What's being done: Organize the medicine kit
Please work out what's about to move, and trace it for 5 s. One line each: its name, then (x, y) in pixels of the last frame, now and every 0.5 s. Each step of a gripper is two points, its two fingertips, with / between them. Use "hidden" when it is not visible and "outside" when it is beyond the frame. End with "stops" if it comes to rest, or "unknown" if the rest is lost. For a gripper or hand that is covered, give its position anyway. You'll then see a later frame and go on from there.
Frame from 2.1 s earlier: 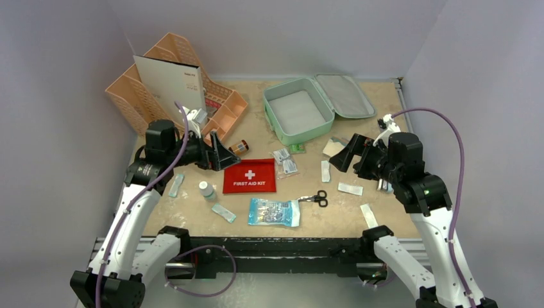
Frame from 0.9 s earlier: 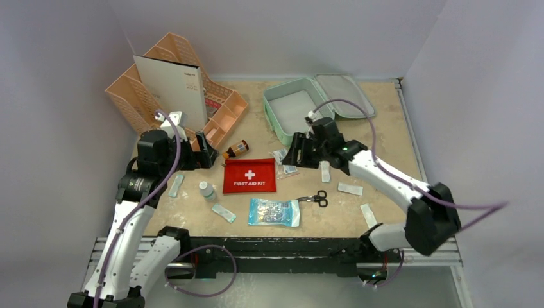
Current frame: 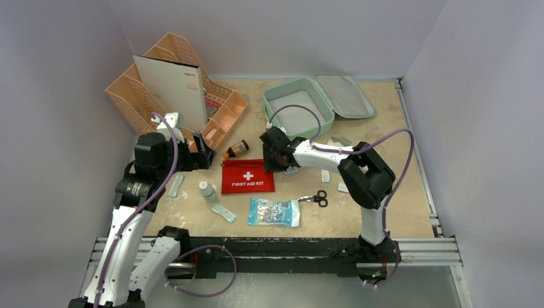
red first aid pouch: (247, 176) (259, 169) (272, 162) (265, 180) (254, 192) (252, 192) (246, 184) (235, 166) (224, 148) (226, 147) (232, 150)
robot's left gripper: (190, 152)/(215, 152) (195, 154)/(218, 154) (210, 149)/(229, 150) (223, 146)/(235, 154) (233, 163)/(236, 174) (235, 173)/(236, 183) (238, 177)/(238, 180) (238, 169)/(238, 169) (222, 139)/(222, 139) (223, 139)/(223, 139) (231, 145)/(232, 145)
robot's right gripper: (266, 170)/(273, 169) (270, 161)/(270, 161) (282, 150)/(282, 150) (277, 164)/(277, 164) (272, 172)/(272, 172) (275, 168)/(275, 168) (271, 166)/(271, 166) (270, 163)/(271, 156) (295, 148)/(311, 145) (323, 158)/(332, 158) (323, 164)/(329, 164)

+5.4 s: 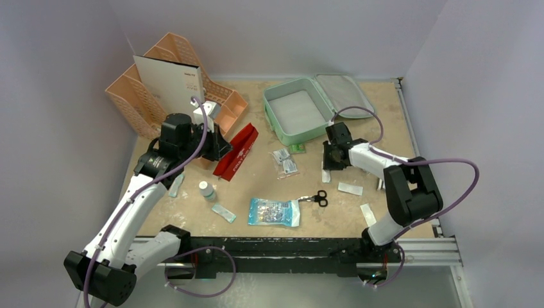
red first aid pouch: (235, 152) (239, 154) (243, 155) (247, 157) (254, 162) (256, 165) (254, 166) (250, 165) (245, 161) (240, 157) (238, 157)
white bandage packet: (326, 171) (321, 165) (311, 151) (277, 147) (258, 157) (255, 157) (259, 163) (259, 165) hidden hidden hidden
robot's left gripper: (232, 146)/(233, 147) (234, 147)/(235, 148) (239, 149)/(240, 149) (244, 150)/(245, 151) (251, 154)/(251, 155) (253, 156)/(253, 157) (253, 157)/(253, 158) (253, 157)/(253, 157) (245, 154)/(245, 154) (237, 150)/(238, 150) (236, 150)/(237, 150)
robot's right gripper: (325, 168)/(329, 168) (324, 165)/(324, 165) (311, 144)/(311, 144) (277, 142)/(277, 142) (255, 156)/(255, 156) (253, 153)/(253, 153) (263, 162)/(263, 162) (263, 164)/(263, 158) (273, 157)/(276, 151) (320, 164)/(327, 165) (336, 177)/(349, 182)

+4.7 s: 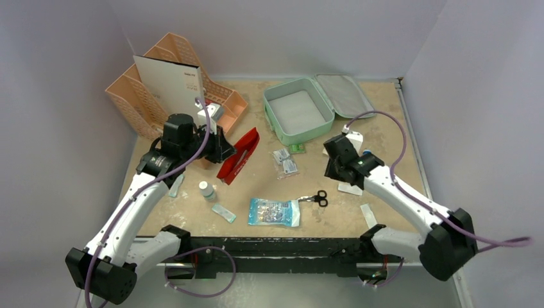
white bandage packet: (350, 189) (350, 189) (349, 189) (342, 183) (334, 177) (331, 175) (331, 175) (330, 177) (328, 180) stops
robot's right gripper: (330, 171)/(338, 173) (343, 178)/(355, 185) (342, 183)/(353, 191) (325, 174)/(332, 181) (312, 158)/(323, 160) (318, 165)/(327, 161) (323, 173)/(331, 169) (323, 176)/(328, 173) (324, 176)/(327, 175) (324, 178)/(326, 177) (324, 169)/(324, 169)

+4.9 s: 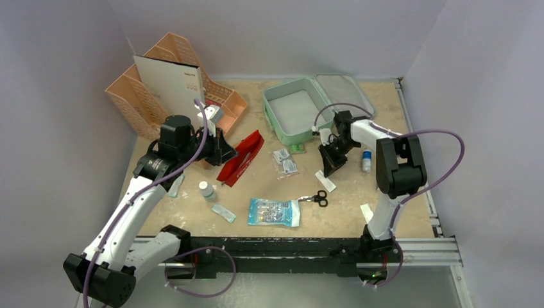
red first aid pouch: (241, 159) (241, 159) (241, 159) (241, 159) (241, 159) (241, 159) (243, 160) (247, 161) (237, 158) (228, 156) (229, 156)
white bandage packet: (326, 180) (326, 180) (325, 181) (324, 181) (323, 179) (319, 171) (309, 160) (294, 163) (291, 175) (289, 181) (289, 181)
robot's left gripper: (238, 152)/(238, 152) (238, 152)/(239, 152) (238, 152)/(239, 153) (238, 152)/(239, 153) (238, 152)/(239, 153) (238, 152)/(239, 153) (239, 153)/(240, 153) (244, 153)/(245, 153) (240, 150)/(240, 150) (225, 148)/(226, 148) (227, 148)/(227, 148)
robot's right gripper: (324, 176)/(324, 176) (321, 154)/(322, 153) (324, 175)/(331, 172) (322, 180)/(327, 177) (324, 178)/(324, 178) (322, 168)/(322, 168) (319, 155)/(319, 155) (295, 145)/(295, 145) (286, 142)/(287, 141) (287, 170)/(293, 165) (287, 181)/(292, 176)

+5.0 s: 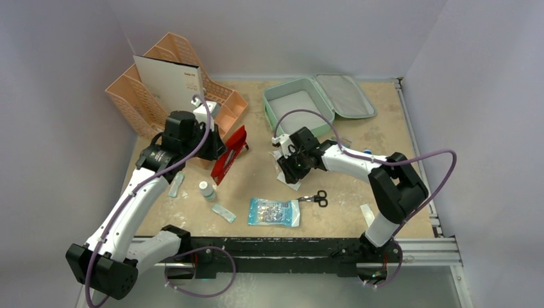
red first aid pouch: (229, 156) (230, 157) (230, 157) (236, 161) (248, 164) (256, 172) (257, 172) (255, 170) (243, 159) (236, 155) (234, 159)
white bandage packet: (289, 181) (289, 181) (286, 181) (282, 171) (270, 147) (258, 143) (262, 157) hidden hidden hidden hidden
robot's left gripper: (227, 148)/(227, 148) (227, 150)/(228, 150) (228, 150)/(228, 150) (235, 153)/(235, 153) (247, 152)/(247, 152) (255, 158)/(255, 159) (255, 159)/(256, 159) (254, 159)/(254, 159) (243, 151)/(244, 151) (232, 144)/(233, 145) (232, 151)/(233, 151)
robot's right gripper: (287, 181)/(292, 176) (288, 180)/(289, 179) (287, 178)/(287, 178) (284, 168)/(284, 168) (272, 143)/(272, 143) (260, 140)/(260, 140) (264, 153)/(264, 153) (267, 161)/(267, 161) (281, 143)/(284, 141) (331, 164)/(336, 167) (367, 192)/(377, 203)

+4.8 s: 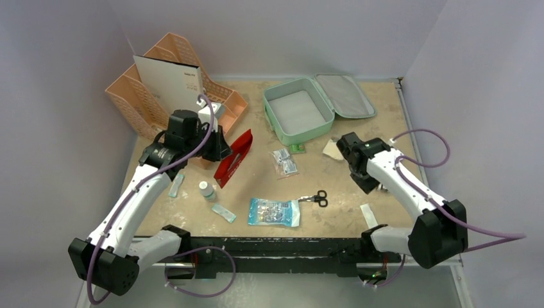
white bandage packet: (369, 216) (369, 216) (369, 216) (369, 216) (369, 216) (369, 216) (355, 200) (351, 198) (350, 197) (349, 197) (344, 193)
robot's right gripper: (363, 183)/(370, 190) (367, 197)/(376, 209) (358, 198)/(367, 209) (354, 194)/(363, 204) (356, 188)/(365, 200) (358, 198)/(368, 209) (344, 182)/(352, 192) (335, 166)/(345, 174) (342, 181)/(353, 184) (344, 189)/(352, 191) (347, 186)/(347, 186)

